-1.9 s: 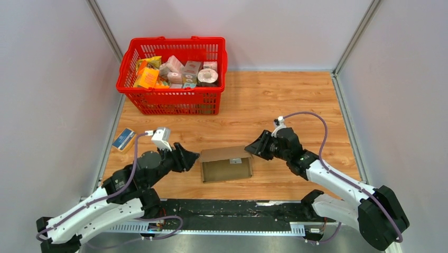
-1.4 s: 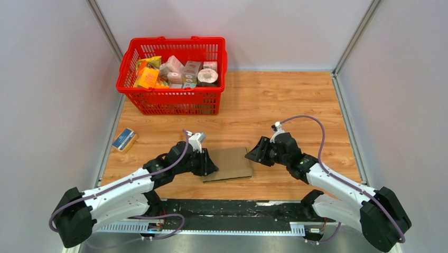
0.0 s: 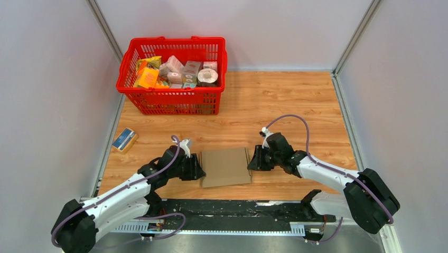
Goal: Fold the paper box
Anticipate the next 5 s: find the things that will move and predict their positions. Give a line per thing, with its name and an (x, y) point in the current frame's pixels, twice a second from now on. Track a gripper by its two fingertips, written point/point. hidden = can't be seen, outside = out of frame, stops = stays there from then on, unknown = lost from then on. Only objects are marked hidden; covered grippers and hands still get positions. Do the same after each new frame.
brown cardboard box: (226, 168) (228, 167) (228, 169) (229, 168) (228, 167) (227, 164) (226, 163) (224, 161) (220, 158) (224, 157) (225, 156)
robot's left gripper: (199, 174)/(205, 174) (203, 174)/(205, 174) (197, 170)/(206, 168) (201, 168)/(210, 166) (202, 168)/(209, 164) (200, 170)/(207, 166) (206, 169)/(211, 165) (205, 165)/(208, 163) (204, 161)/(207, 157) (206, 161)/(208, 156) (202, 162)/(208, 153)
robot's right gripper: (248, 167)/(251, 167) (246, 167)/(252, 167) (250, 165)/(251, 165) (252, 163)/(253, 164) (250, 161)/(251, 161) (250, 160)/(251, 161) (249, 160)/(250, 160) (247, 158)/(257, 162) (222, 184)/(234, 163) (220, 169)/(229, 153) (221, 164)/(228, 155)

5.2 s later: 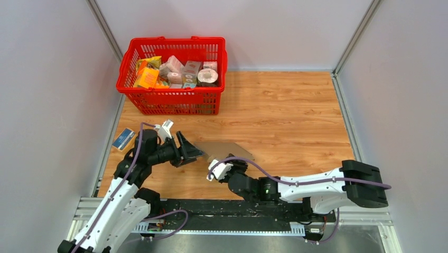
brown cardboard box: (225, 154) (221, 149) (231, 167) (234, 173) (233, 173) (233, 174) stops
robot's left gripper: (196, 158)/(203, 152) (179, 154)/(190, 155) (185, 153)/(194, 154) (196, 156)/(202, 158) (202, 152)/(208, 155) (208, 156)/(213, 158) (210, 156)/(212, 157) (206, 157)/(209, 158) (209, 160)/(209, 160) stops
robot's right gripper: (225, 162)/(230, 155) (226, 153)/(230, 147) (232, 165)/(235, 159) (227, 167)/(230, 161) (226, 168)/(229, 162) (226, 169)/(229, 162) (226, 170)/(230, 163) (226, 172)/(229, 165) (225, 174)/(230, 164) (250, 173)/(263, 168) (257, 184)/(265, 183)

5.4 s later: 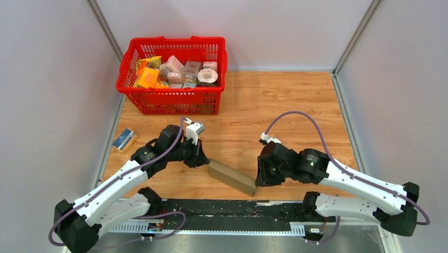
robot's left gripper: (209, 162)/(209, 162) (209, 162)/(209, 162) (209, 163)/(209, 163) (209, 162)/(209, 162) (209, 161)/(209, 161) (209, 161)/(209, 161) (209, 160)/(209, 160) (209, 160)/(209, 160) (201, 166)/(205, 168) (205, 152)/(207, 153) (218, 158)/(218, 158)
robot's right gripper: (257, 183)/(261, 183) (257, 184)/(258, 183) (258, 182)/(259, 182) (257, 182)/(258, 182) (254, 185)/(257, 185) (246, 170)/(256, 164) (230, 177)/(239, 163) (231, 180)/(237, 167) stops

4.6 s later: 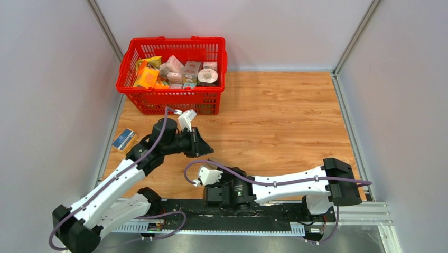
robot's left gripper: (213, 150)/(213, 150) (219, 159)/(219, 159) (220, 158)/(220, 158) (220, 158)/(220, 158) (219, 159)/(219, 159) (218, 154)/(219, 154) (214, 157)/(214, 157) (213, 155)/(213, 155) (211, 162)/(211, 162) (211, 165)/(211, 165) (208, 165)/(209, 165)
robot's right gripper: (233, 176)/(236, 168) (233, 177)/(236, 168) (233, 181)/(246, 164) (248, 169)/(249, 169) (247, 173)/(248, 173) (248, 180)/(249, 180) (249, 180)/(249, 180) (250, 179)/(251, 179) (251, 181)/(251, 181) (248, 184)/(249, 184) (247, 182)/(249, 182)

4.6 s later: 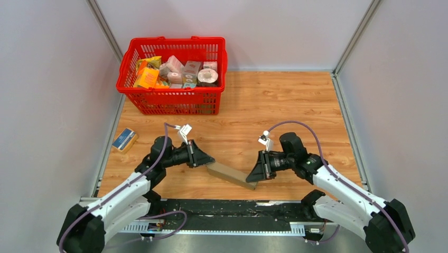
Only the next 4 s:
brown cardboard box: (232, 175) (229, 178) (230, 182) (234, 182) (248, 167) (227, 165) (188, 166) (169, 166) (160, 167)
robot's left gripper: (214, 161)/(214, 161) (204, 166)/(205, 166) (195, 171)/(203, 170) (205, 183)/(212, 181) (223, 168)/(229, 166) (199, 159)/(210, 156) (164, 145)/(178, 141) (166, 153)/(178, 150) (165, 156)/(178, 153)
robot's right gripper: (246, 180)/(247, 180) (247, 187)/(249, 186) (246, 177)/(256, 178) (247, 171)/(258, 172) (258, 157)/(266, 159) (242, 156)/(249, 158) (197, 153)/(205, 157) (188, 161)/(196, 164) (174, 169)/(181, 171)

